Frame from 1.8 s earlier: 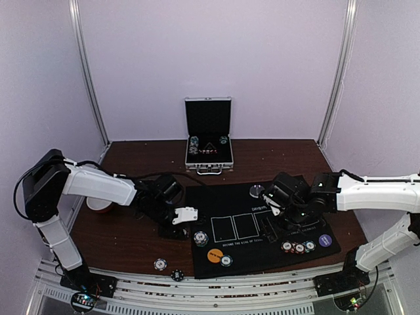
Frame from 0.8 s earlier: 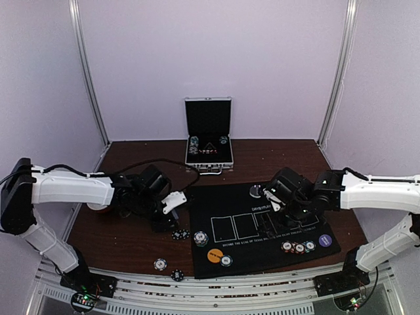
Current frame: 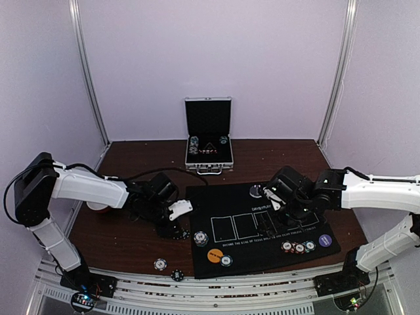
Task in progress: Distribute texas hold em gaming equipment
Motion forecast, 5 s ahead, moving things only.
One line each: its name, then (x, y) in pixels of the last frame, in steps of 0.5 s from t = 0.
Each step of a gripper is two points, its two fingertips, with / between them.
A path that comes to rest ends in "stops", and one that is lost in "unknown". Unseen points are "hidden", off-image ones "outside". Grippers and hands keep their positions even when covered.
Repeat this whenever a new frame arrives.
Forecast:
left gripper: (180, 236)/(190, 216) (179, 239)/(190, 219) (180, 241)/(194, 222) (182, 238)/(193, 223) (183, 235)/(190, 223) (184, 234)/(189, 224) (184, 236)/(189, 226) (184, 237)/(189, 228) (183, 234)/(187, 225) (179, 225)/(184, 215) (213, 222)/(217, 213)
right gripper: (268, 237)/(262, 222) (268, 237)/(262, 222) (268, 237)/(262, 222) (269, 237)/(262, 222) (269, 237)/(262, 222) (269, 237)/(262, 222) (269, 237)/(262, 222) (269, 237)/(262, 222) (269, 237)/(262, 222) (269, 237)/(262, 222) (281, 215)/(278, 197)

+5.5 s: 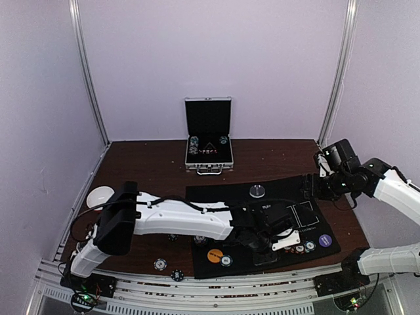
red poker chip stack: hidden hidden (274, 255) hidden hidden (283, 251) stops
left gripper: (274, 261)/(278, 251) (277, 263)/(285, 245) (262, 242)/(280, 210) (206, 217)/(217, 175) (173, 203)/(177, 159) (169, 201)/(173, 159) (158, 196)/(155, 154) (150, 201)/(143, 167) (149, 209)/(144, 185) (149, 218)/(148, 203) (154, 218)/(154, 202)
right gripper: (303, 196)/(303, 180) (303, 200)/(302, 184) (293, 210)/(291, 192) (274, 246)/(268, 229) (273, 261)/(264, 246) (275, 255)/(264, 240) (263, 209)/(257, 193) (222, 191)/(219, 175) (196, 202)/(192, 186) (176, 218)/(169, 202) (176, 218)/(170, 204)

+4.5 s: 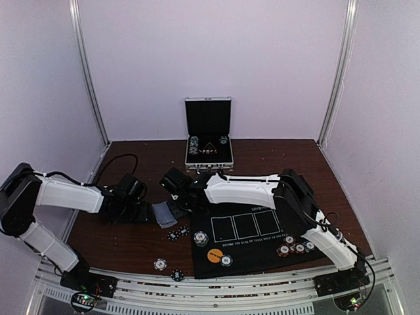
deck of blue-backed cards: (165, 214) (165, 214) (165, 215) (165, 215) (165, 215) (165, 215) (165, 215) (165, 215) (166, 206) (169, 183) (177, 178)
left gripper: (149, 219)/(148, 203) (154, 218)/(154, 202) (157, 213)/(157, 197) (160, 208)/(160, 191) (172, 215)/(172, 196) (177, 220)/(178, 202) (175, 225)/(177, 207) (172, 223)/(174, 209) (170, 214)/(173, 200) (169, 194)/(173, 179) (175, 190)/(179, 170)
right gripper: (175, 218)/(169, 203) (176, 218)/(170, 204) (181, 211)/(175, 196) (190, 203)/(183, 187) (207, 200)/(200, 185) (207, 202)/(200, 186) (207, 202)/(199, 186) (208, 201)/(201, 185) (212, 193)/(206, 178) (217, 174)/(216, 163) (201, 174)/(204, 165)

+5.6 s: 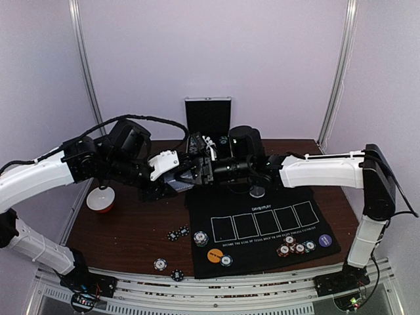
deck of blue-backed cards: (178, 180) (177, 188) (178, 188) (178, 187) (179, 188) (179, 189) (180, 189) (180, 190) (180, 191) (180, 191) (178, 194)
blue-backed playing card: hidden hidden hidden hidden hidden hidden (184, 188) (190, 183) (198, 173) (228, 172) (241, 180)
left gripper: (176, 192)/(180, 172) (179, 200)/(183, 177) (180, 200)/(184, 178) (180, 199)/(184, 178) (179, 199)/(184, 178) (179, 199)/(185, 178) (178, 200)/(186, 178) (178, 201)/(189, 178) (178, 201)/(191, 177) (178, 202)/(191, 177) (176, 205)/(190, 180)
right gripper: (176, 179)/(180, 164) (176, 184)/(180, 171) (177, 186)/(180, 173) (180, 186)/(182, 175) (184, 186)/(186, 177) (189, 186)/(190, 180) (192, 186)/(193, 182) (199, 182)/(199, 178) (208, 174)/(208, 171) (237, 172)/(237, 169) (249, 179)/(249, 176)

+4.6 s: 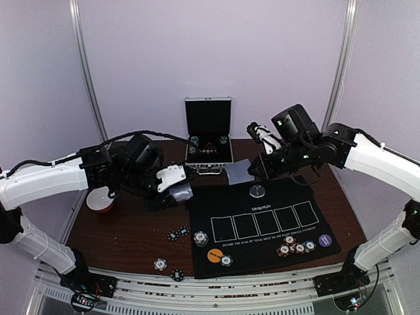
deck of blue-backed cards: (180, 192) (178, 194) (177, 196) stops
blue-backed playing card: (239, 172) (238, 190) (230, 224) (206, 262) (193, 269) stops
left gripper: (177, 202)/(190, 178) (176, 205)/(189, 180) stops
right gripper: (248, 172)/(248, 169) (247, 188)/(246, 186) (240, 222)/(239, 219) (216, 260)/(216, 258) (204, 268)/(203, 265) (209, 260)/(210, 254) (205, 214)/(209, 203) (188, 188)/(192, 176) (181, 193)/(184, 182) (184, 192)/(185, 185) (187, 191)/(187, 187)

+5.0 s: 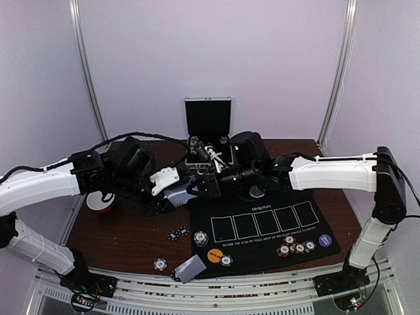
blue-backed playing card: (182, 192) (189, 187) (215, 172) (291, 156) (326, 198) (334, 214) (336, 219) stops
right gripper: (187, 191)/(187, 188) (195, 187)/(195, 184) (221, 173)/(221, 170) (296, 158)/(296, 156) (330, 198)/(329, 195) (340, 212)/(338, 210) (343, 215)/(341, 212) (344, 212)/(337, 206) (326, 195)/(317, 184) (244, 177)/(241, 167) (189, 192)/(190, 184)

